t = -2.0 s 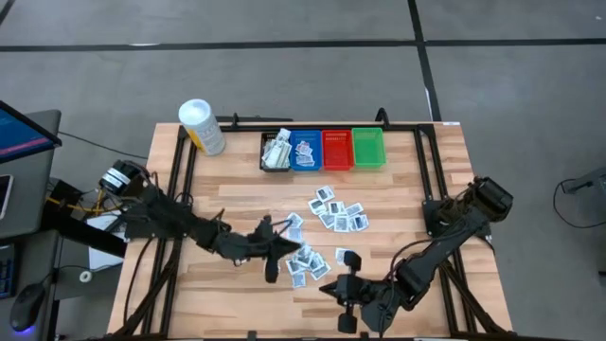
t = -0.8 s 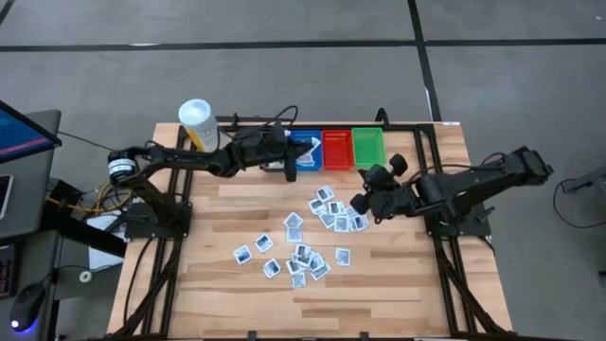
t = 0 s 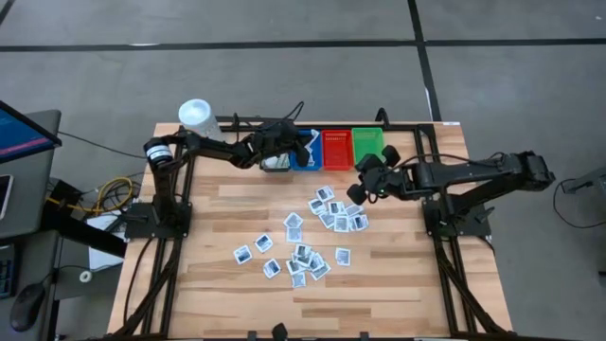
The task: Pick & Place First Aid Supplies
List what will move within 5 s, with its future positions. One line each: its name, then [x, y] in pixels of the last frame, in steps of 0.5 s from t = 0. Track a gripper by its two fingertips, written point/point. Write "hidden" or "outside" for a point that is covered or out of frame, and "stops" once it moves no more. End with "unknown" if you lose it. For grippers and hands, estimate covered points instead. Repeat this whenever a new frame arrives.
white first aid packet: [313, 136] [310, 140] [307, 144] [304, 148] stops
robot's left gripper: [312, 137]/[313, 138] [309, 135]/[314, 140] [311, 146]/[313, 152] [306, 211]/[306, 217] [278, 270]/[277, 275] [262, 271]/[262, 274] [265, 262]/[266, 265] [274, 235]/[275, 238] [279, 206]/[279, 208] [283, 189]/[284, 191] [271, 171]/[272, 173]
robot's right gripper: [355, 167]/[355, 167] [358, 161]/[358, 161] [352, 176]/[352, 176] [341, 217]/[341, 217] [315, 265]/[315, 265] [324, 262]/[324, 261] [336, 249]/[336, 249] [354, 234]/[354, 234] [340, 202]/[340, 202] [324, 193]/[324, 193] [324, 195]/[324, 192]

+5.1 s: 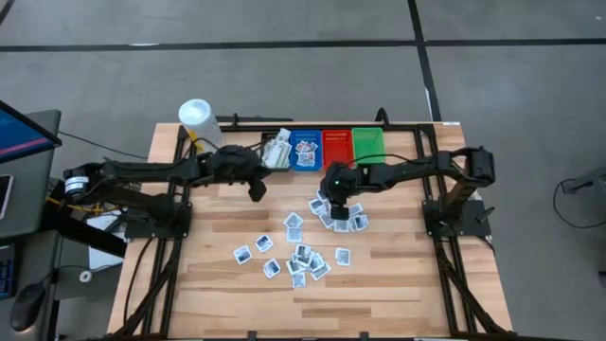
robot's right gripper: [324, 198]/[324, 193] [320, 206]/[320, 199] [321, 204]/[321, 202] [322, 203]/[322, 203] [318, 196]/[318, 195] [316, 203]/[317, 195] [318, 206]/[319, 199] [319, 203]/[319, 202] [318, 206]/[318, 206] [313, 196]/[313, 196] [314, 203]/[313, 201]

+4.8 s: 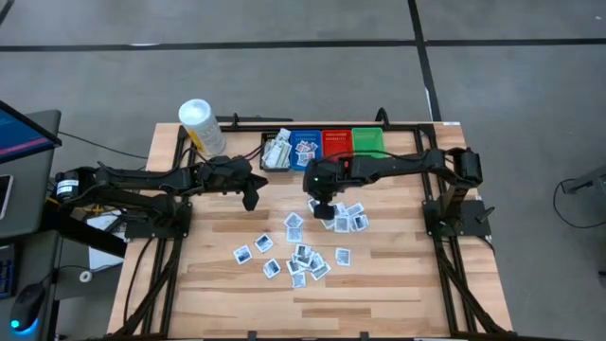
robot's right gripper: [311, 195]/[311, 195] [312, 212]/[310, 204] [309, 217]/[307, 208] [312, 214]/[311, 207] [316, 215]/[315, 208] [316, 211]/[316, 210] [315, 206]/[315, 206] [309, 190]/[309, 190] [314, 184]/[314, 184] [318, 197]/[318, 197] [316, 193]/[316, 193]

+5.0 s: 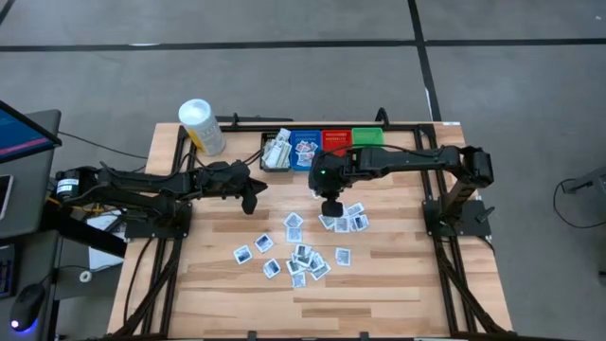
robot's right gripper: [316, 193]/[316, 193] [326, 163]/[326, 163] [335, 147]/[335, 147] [328, 154]/[330, 150] [315, 158]/[317, 151] [320, 179]/[322, 173] [316, 206]/[317, 200] [316, 204]/[317, 198] [312, 204]/[312, 198] [315, 197]/[316, 191] [315, 200]/[316, 194]

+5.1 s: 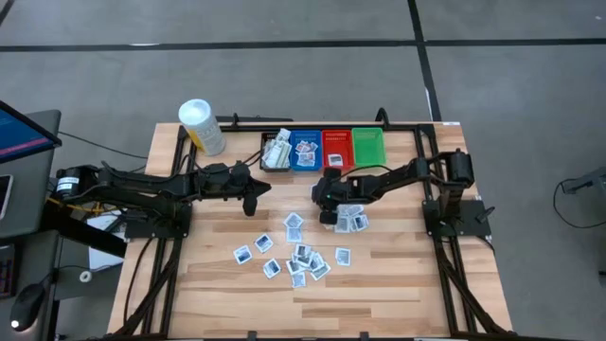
white and gray packet: hidden hidden hidden hidden hidden hidden hidden [318, 187] [326, 164] [331, 151] [333, 154]
robot's right gripper: [315, 198]/[316, 192] [316, 197]/[316, 192] [316, 198]/[316, 197] [306, 200]/[306, 200] [314, 193]/[315, 186] [316, 201]/[317, 194] [316, 203]/[316, 201] [314, 198]/[314, 198] [320, 167]/[320, 167] [330, 147]/[330, 147] [330, 152]/[332, 149]

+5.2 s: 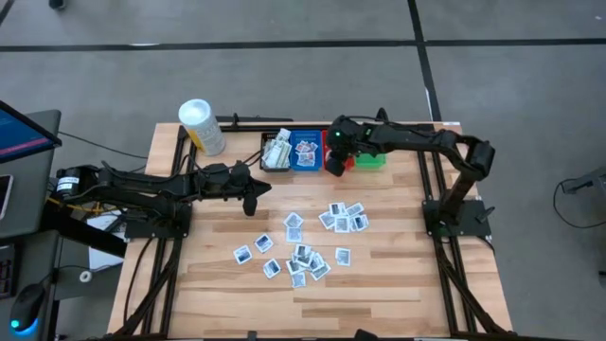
robot's right gripper: [329, 153]/[332, 148] [325, 168]/[326, 162] [332, 194]/[332, 188] [334, 209]/[335, 204] [335, 216]/[336, 211] [335, 215]/[335, 214] [329, 215]/[330, 213] [326, 213]/[328, 203] [331, 214]/[333, 202] [333, 211]/[334, 208] [334, 211]/[334, 210]

